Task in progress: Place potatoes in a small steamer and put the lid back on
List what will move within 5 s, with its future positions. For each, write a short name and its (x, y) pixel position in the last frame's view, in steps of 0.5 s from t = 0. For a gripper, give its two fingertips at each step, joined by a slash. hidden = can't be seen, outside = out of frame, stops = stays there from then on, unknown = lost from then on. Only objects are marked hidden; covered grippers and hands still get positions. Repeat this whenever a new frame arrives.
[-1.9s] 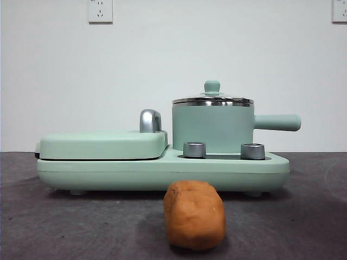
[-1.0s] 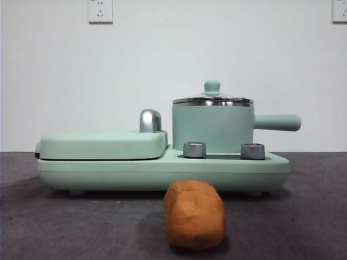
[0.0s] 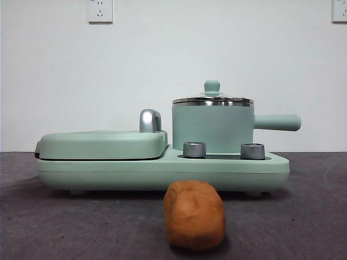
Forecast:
glass lid with green knob: (213, 95) (213, 95) (213, 95) (213, 95) (213, 95) (213, 95) (213, 95) (183, 60) (136, 47) (115, 48) (112, 49)
orange-brown potato: (195, 215) (195, 215) (195, 215) (195, 215) (195, 215) (195, 215) (195, 215) (195, 215) (195, 215) (195, 208) (195, 135)
left gripper: outside (118, 22)/(144, 0) (174, 38)/(209, 5) (190, 83)/(227, 71) (202, 92)/(225, 87) (204, 86)/(221, 82) (205, 91)/(222, 89) (175, 50)/(193, 49) (129, 36)/(146, 36) (108, 36)/(126, 37) (106, 37)/(123, 38)
right gripper: outside outside outside outside outside outside outside (269, 10)/(315, 53) (199, 105)/(259, 131) (150, 208)/(219, 208) (170, 149)/(213, 137)

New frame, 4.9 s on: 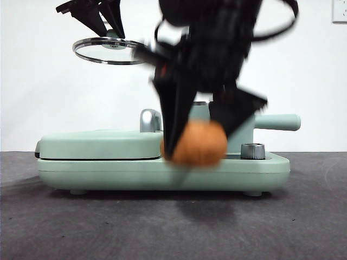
glass lid with green knob: (112, 49) (112, 49) (113, 48) (123, 46) (159, 50) (204, 72) (213, 92) (212, 95) stops
orange-brown potato: (194, 144) (204, 71) hidden hidden hidden hidden hidden hidden hidden hidden hidden
left gripper: (106, 37)/(124, 38) (105, 37)/(123, 38) (106, 36)/(125, 37) (116, 34)/(134, 35) (150, 38)/(169, 38) (194, 64)/(213, 61) (204, 86)/(222, 83) (205, 90)/(222, 88) (206, 91)/(223, 89) (200, 93)/(228, 88) outside
right gripper: (168, 159)/(213, 146) (189, 78)/(217, 76) (191, 90)/(224, 93) (221, 71)/(260, 78) (270, 24)/(313, 32) outside outside outside outside outside outside

